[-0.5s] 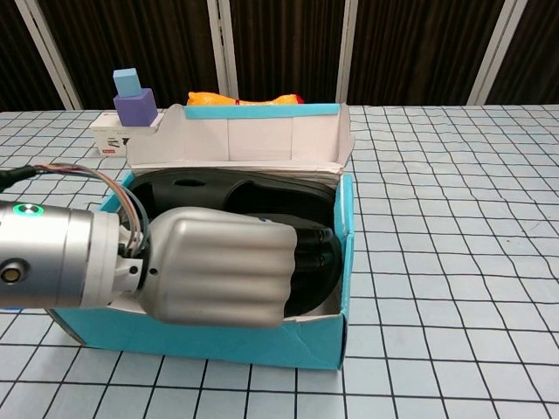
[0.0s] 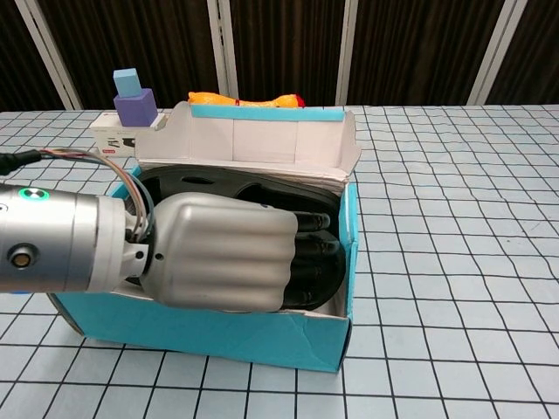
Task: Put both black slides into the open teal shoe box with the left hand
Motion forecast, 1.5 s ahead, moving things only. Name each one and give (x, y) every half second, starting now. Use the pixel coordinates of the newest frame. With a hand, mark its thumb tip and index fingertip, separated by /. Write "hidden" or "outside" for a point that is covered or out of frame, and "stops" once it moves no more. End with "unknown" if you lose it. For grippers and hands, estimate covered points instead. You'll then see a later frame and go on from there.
five-fingered robot hand: (243, 227)/(329, 221) (229, 229)/(322, 216) (110, 146)/(248, 89) outside

